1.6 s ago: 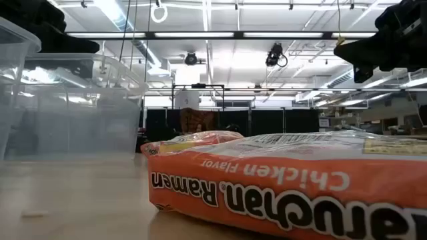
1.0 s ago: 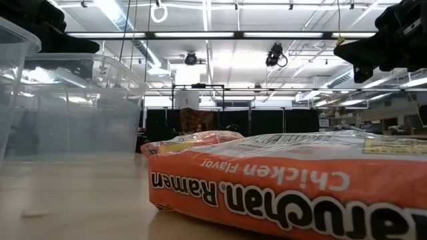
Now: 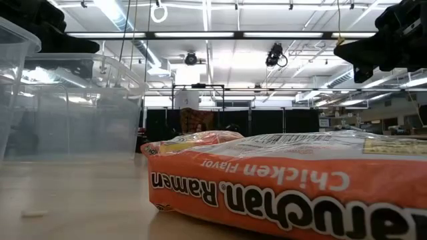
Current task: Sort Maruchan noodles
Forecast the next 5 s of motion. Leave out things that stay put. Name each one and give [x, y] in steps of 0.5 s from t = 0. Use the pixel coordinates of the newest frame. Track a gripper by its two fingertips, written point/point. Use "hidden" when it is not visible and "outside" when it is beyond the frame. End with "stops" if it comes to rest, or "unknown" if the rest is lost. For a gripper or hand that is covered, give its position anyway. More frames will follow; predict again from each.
robot's left gripper: [98, 49]/[96, 48] [98, 49]/[96, 48] [98, 49]/[96, 48] [98, 49]/[96, 48] [98, 49]/[96, 48] [98, 49]/[96, 48] [98, 49]/[96, 48] [98, 49]/[96, 48] [98, 49]/[96, 48] outside outside

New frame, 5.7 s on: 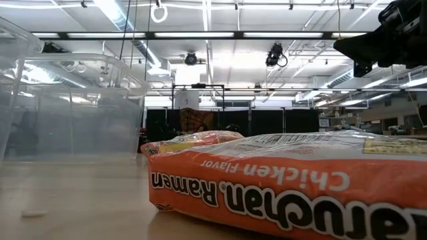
orange Maruchan ramen packet: [199, 143] [199, 143] [199, 143] [199, 143] [199, 143] [199, 143] [199, 142] [208, 140] [210, 77] [155, 27] [107, 53]
robot's left gripper: outside [225, 38]/[218, 30] [221, 119]/[204, 132] [208, 129]/[167, 150] [199, 131]/[159, 156] [170, 138]/[126, 162] [187, 156]/[154, 173] [190, 171]/[188, 172] [225, 52]/[225, 52] outside [116, 18]/[116, 18]

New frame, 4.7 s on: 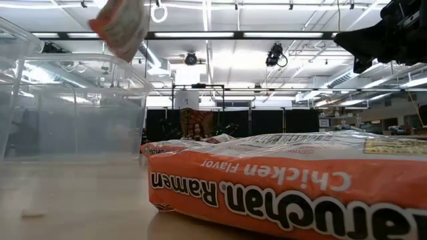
orange Maruchan ramen packet: [121, 20] [97, 75] [115, 103] [115, 109] [115, 115] [115, 121] [115, 124] [115, 124] [118, 124] [133, 125] [133, 125]
orange Maruchan ramen packet: [183, 152] [183, 152] [183, 152] [183, 152] [183, 152] [183, 152] [183, 152] [183, 152] [184, 152] [193, 151] [193, 151]
clear plastic bin: [74, 108] [74, 108] [75, 109] [76, 110] [77, 110] [78, 110] [78, 110] [78, 110] [80, 110] [89, 111] [89, 110]
robot's left gripper: outside [114, 40]/[114, 40] [127, 72]/[127, 72] [127, 93]/[128, 92] [139, 82]/[139, 82] [128, 93]/[133, 87] [107, 70]/[112, 63] [88, 99]/[91, 96] [108, 117]/[109, 116] [115, 109]/[115, 107] [56, 103]/[54, 104]
robot's right gripper: [334, 39]/[333, 41] [334, 37]/[333, 40] [334, 36]/[333, 38] [334, 35]/[333, 37] [334, 36]/[333, 39] [331, 40]/[330, 43] [330, 42]/[329, 45] [322, 46]/[322, 48] [287, 12]/[286, 15] [269, 59]/[268, 61] [222, 97]/[222, 98]

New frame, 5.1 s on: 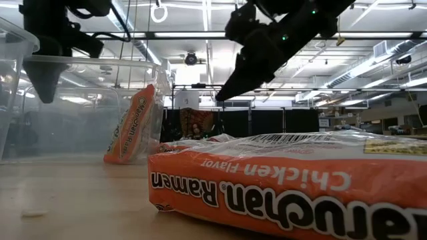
orange Maruchan ramen packet: [133, 125] [116, 124] stops
orange Maruchan ramen packet: [193, 151] [193, 151] [193, 151] [191, 149] [197, 122] [213, 73] [214, 48] [214, 44] [199, 32] [138, 29] [84, 59]
clear plastic bin: [89, 110] [79, 110] stops
robot's left gripper: [47, 101]/[45, 102] [26, 92]/[23, 93] [47, 90]/[45, 90] [58, 77]/[55, 76] [111, 26]/[109, 23] outside [209, 24]/[219, 24] [212, 36]/[214, 36] [207, 21]/[208, 21] [122, 30]/[124, 29] [84, 64]/[87, 64]
robot's right gripper: [217, 101]/[217, 102] [221, 135]/[217, 129] [237, 151]/[234, 145] [220, 153]/[220, 151] [217, 113]/[217, 114] [222, 33]/[222, 33] [222, 27]/[222, 28] [219, 21]/[219, 21] [222, 5]/[224, 15] outside/[249, 2] outside

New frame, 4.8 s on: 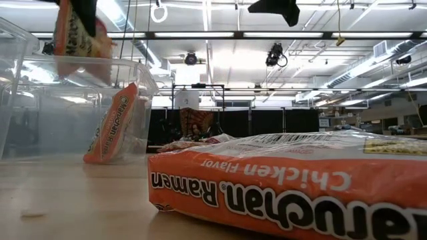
orange Maruchan ramen packet: [83, 43] [86, 82] [90, 114] [91, 116] stops
orange Maruchan ramen packet: hidden hidden hidden hidden hidden hidden hidden hidden hidden [243, 49] [235, 39]
robot's left gripper: [88, 38]/[91, 37] [97, 93]/[101, 93] [104, 111]/[108, 110] [99, 111]/[113, 109] [101, 106]/[114, 103] [121, 70]/[130, 64] [122, 26]/[128, 20] [115, 14]/[117, 7] [116, 13]/[119, 6] [118, 8]/[122, 1] outside
robot's right gripper: outside/[249, 11] outside outside outside outside [292, 52]/[274, 59] [295, 134]/[267, 127] [290, 179]/[269, 169] [277, 174]/[271, 171] [238, 75]/[238, 75] outside

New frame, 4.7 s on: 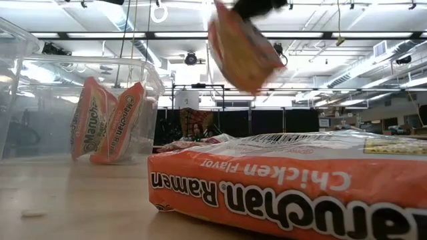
orange Maruchan ramen packet: [93, 119] [93, 119] [93, 119] [93, 119] [93, 119] [93, 119] [93, 119] [93, 119] [93, 121] [91, 127] [87, 135]
orange Maruchan ramen packet: [243, 49] [229, 32] [216, 15] [220, 10] [216, 10] [205, 11] [141, 22] [77, 33] [70, 74] [65, 96] [62, 107]
robot's left gripper: [124, 2]/outside outside outside outside outside outside outside [81, 24]/[81, 23] [78, 65]/[77, 65] [86, 71]/[85, 71] [76, 88]/[75, 88]
robot's right gripper: [219, 19]/[219, 19] outside outside outside outside outside outside outside outside outside outside

